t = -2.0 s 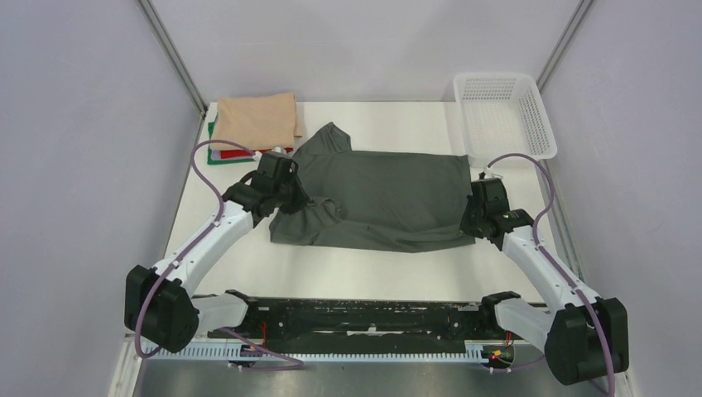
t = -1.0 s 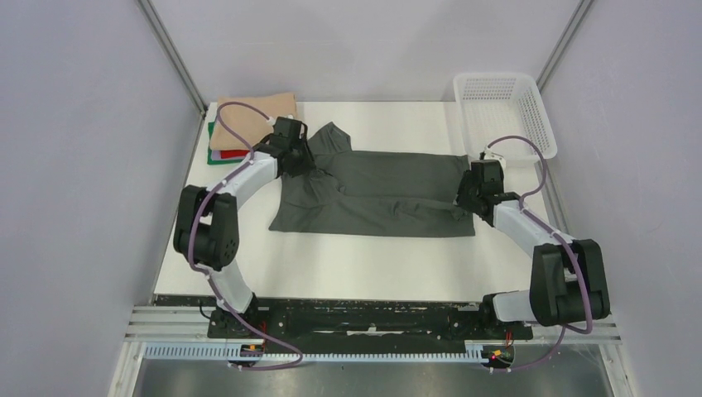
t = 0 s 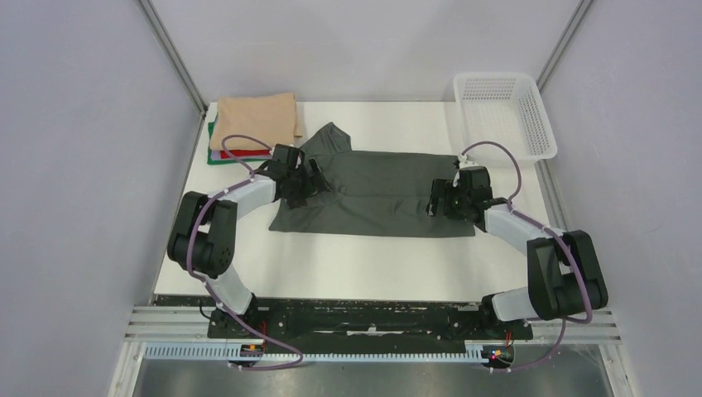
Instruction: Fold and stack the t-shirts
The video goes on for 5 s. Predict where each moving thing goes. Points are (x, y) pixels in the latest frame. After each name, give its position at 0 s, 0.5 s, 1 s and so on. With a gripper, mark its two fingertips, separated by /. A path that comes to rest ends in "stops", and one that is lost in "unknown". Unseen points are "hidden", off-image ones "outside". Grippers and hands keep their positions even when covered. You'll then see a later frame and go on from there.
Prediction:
dark grey t-shirt: (371, 191) (371, 191) (370, 194) (366, 209) (360, 235) (360, 240) stops
robot's left gripper: (307, 202)/(330, 189) (304, 201)/(327, 188) (304, 200)/(327, 187) (300, 221)/(324, 209) (289, 256)/(314, 242) (282, 256)/(307, 241) (284, 202)/(312, 189) (308, 160)/(328, 157) (311, 168)/(322, 168) (315, 168)/(315, 168) (312, 171)/(312, 171)
robot's right gripper: (428, 208)/(456, 211) (437, 184)/(466, 189) (417, 210)/(445, 209) (419, 234)/(447, 232) (417, 260)/(444, 258) (415, 275)/(442, 271) (416, 229)/(446, 226) (442, 203)/(473, 210) (449, 203)/(477, 211) (450, 199)/(476, 207) (453, 200)/(469, 205)

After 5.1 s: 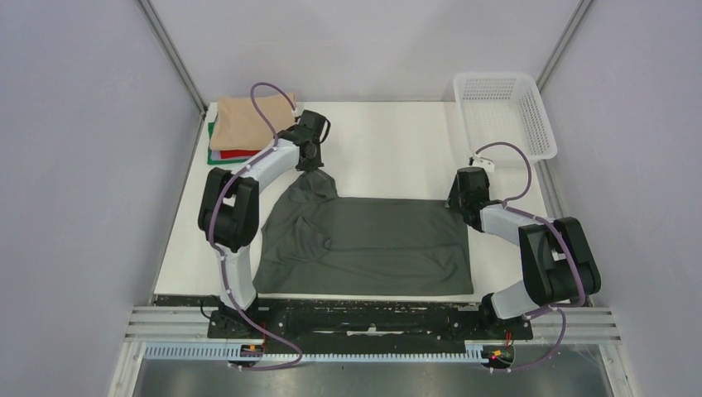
dark grey t-shirt: (360, 242) (360, 243) (361, 246) (363, 253) (363, 257) (362, 258) (362, 258) (362, 258) (362, 258) (362, 258) (366, 252)
robot's left gripper: (311, 168)/(311, 168) (306, 178)/(306, 178) (300, 195)/(300, 195) (291, 233)/(291, 233) (293, 255)/(293, 255) (276, 274)/(300, 266) (290, 244)/(321, 238) (294, 254)/(324, 249) (321, 264)/(349, 261) (317, 263)/(345, 260) (305, 258)/(331, 245)
robot's right gripper: (454, 199)/(467, 203) (460, 198)/(460, 198) (461, 198)/(461, 198) (466, 203)/(466, 203) (466, 214)/(466, 214) (455, 236)/(482, 242) (431, 220)/(459, 219) (418, 216)/(441, 212) (414, 223)/(436, 218) (414, 227)/(436, 224) (397, 233)/(419, 224)

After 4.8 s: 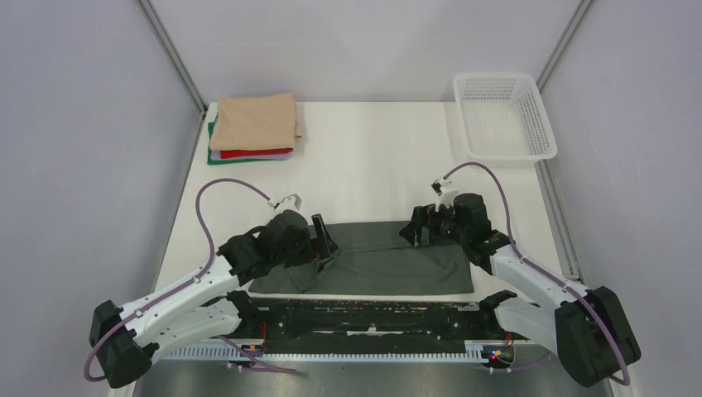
dark grey t-shirt: (362, 258) (374, 239) (394, 210) (391, 201) (388, 192) (387, 190) (387, 190) (387, 190) (385, 196) (383, 200) (381, 185)
robot's left gripper: (308, 255)/(336, 247) (308, 236)/(328, 218) (352, 153)/(372, 138) (389, 132)/(404, 118) (383, 121)/(403, 110) (354, 167)/(382, 162) (337, 255)/(362, 256) (353, 262)/(364, 263) (354, 269)/(354, 269) (354, 273)/(354, 273) (358, 222)/(358, 222)
robot's right gripper: (401, 232)/(423, 224) (400, 237)/(425, 229) (402, 236)/(428, 229) (378, 261)/(398, 245) (381, 238)/(406, 225) (405, 240)/(434, 235) (416, 269)/(435, 264) (413, 270)/(423, 266) (415, 274)/(415, 274) (412, 280)/(412, 280) (406, 233)/(406, 233)

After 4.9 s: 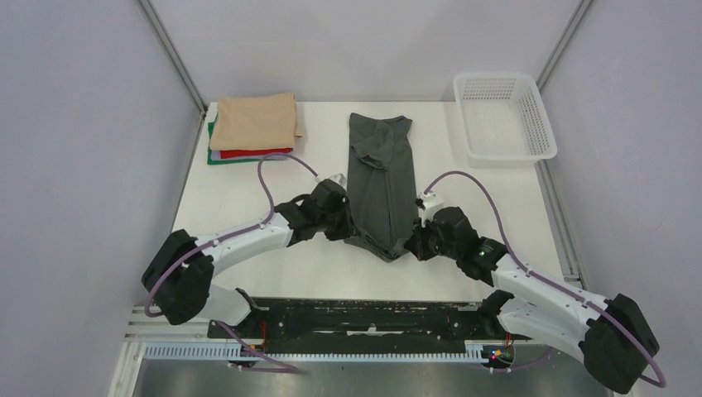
dark grey t-shirt: (381, 186) (381, 173) (381, 169) (381, 167) (381, 167) (381, 167) (381, 167) (375, 192) (365, 197) (356, 195) (354, 187)
robot's left gripper: (359, 234)/(359, 234) (358, 185)/(358, 185) (358, 168)/(358, 168) (343, 168)/(367, 160) (329, 190)/(353, 183) (336, 213)/(351, 208) (350, 210)/(352, 210) (345, 228)/(345, 228) (330, 234)/(330, 234) (319, 195)/(319, 195) (322, 165)/(322, 165)
robot's right gripper: (406, 245)/(406, 245) (409, 196)/(409, 196) (406, 177)/(406, 177) (401, 166)/(421, 164) (403, 187)/(428, 184) (403, 217)/(423, 213) (404, 217)/(414, 214) (409, 237)/(409, 236) (401, 245)/(401, 245) (390, 202)/(390, 202) (390, 174)/(391, 174)

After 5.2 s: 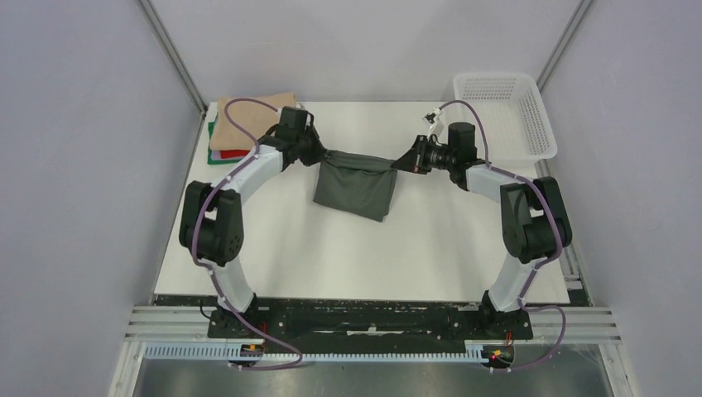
dark grey t-shirt: (355, 184) (356, 180) (357, 180) (358, 183) (365, 195) (374, 210) (377, 217) (379, 216) (384, 215) (363, 197) (332, 164)
robot's left gripper: (329, 156)/(329, 156) (324, 149)/(344, 137) (339, 146)/(360, 134) (343, 154)/(362, 141) (347, 196)/(369, 187) (337, 189)/(362, 179) (324, 216)/(349, 207) (337, 219)/(360, 212) (361, 211)/(361, 211) (337, 188)/(337, 188) (318, 148)/(318, 148)
robot's right gripper: (393, 166)/(393, 166) (389, 151)/(404, 156) (373, 157)/(389, 158) (372, 157)/(385, 163) (382, 190)/(398, 192) (389, 173)/(408, 171) (389, 224)/(407, 222) (397, 213)/(416, 209) (419, 208)/(445, 206) (433, 207)/(463, 205) (440, 208)/(470, 207)

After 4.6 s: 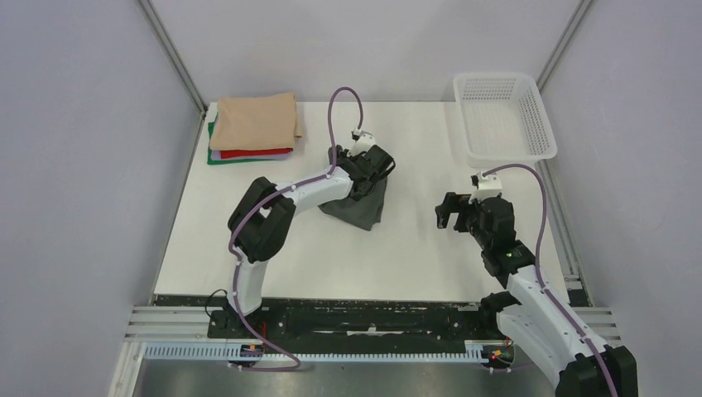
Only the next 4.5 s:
dark grey t-shirt: (354, 191) (324, 154) (296, 121) (290, 106) (277, 110) (264, 113) (256, 116) stops
robot's left gripper: (333, 174)/(333, 174) (310, 133)/(310, 133) (294, 105)/(294, 105) (285, 88)/(285, 88) (263, 91)/(263, 91) (239, 91)/(239, 91) (214, 94)/(241, 96) (219, 100)/(248, 95) (285, 166)/(315, 161) (273, 203)/(303, 196)
robot's right gripper: (437, 207)/(467, 206) (440, 209)/(471, 208) (442, 209)/(473, 209) (443, 208)/(474, 208) (444, 209)/(476, 209) (446, 209)/(478, 210) (448, 209)/(480, 211) (450, 208)/(482, 210) (451, 209)/(483, 211) (453, 219)/(483, 223)

